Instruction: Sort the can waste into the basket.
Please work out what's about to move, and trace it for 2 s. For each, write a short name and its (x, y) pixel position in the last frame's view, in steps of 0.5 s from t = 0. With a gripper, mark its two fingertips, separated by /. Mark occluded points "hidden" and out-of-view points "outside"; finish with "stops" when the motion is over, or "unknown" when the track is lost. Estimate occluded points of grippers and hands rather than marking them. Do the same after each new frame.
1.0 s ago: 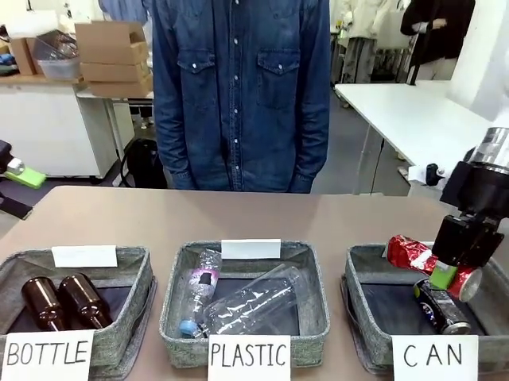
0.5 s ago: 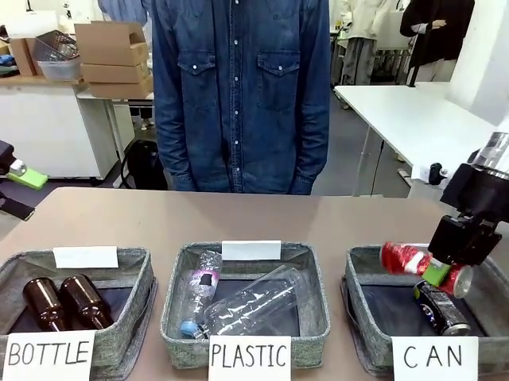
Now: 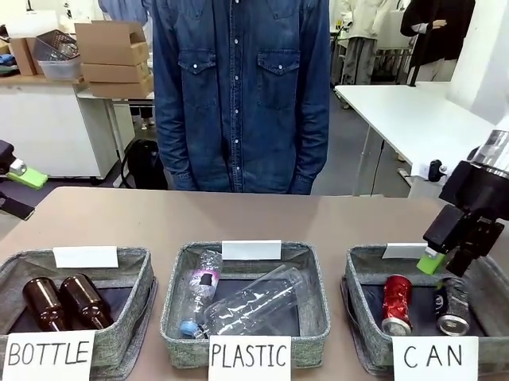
robot's right gripper: (453, 274)/(424, 269) (435, 259)/(408, 247) (382, 183)/(380, 134) (389, 201)/(379, 157) (390, 199)/(380, 156)

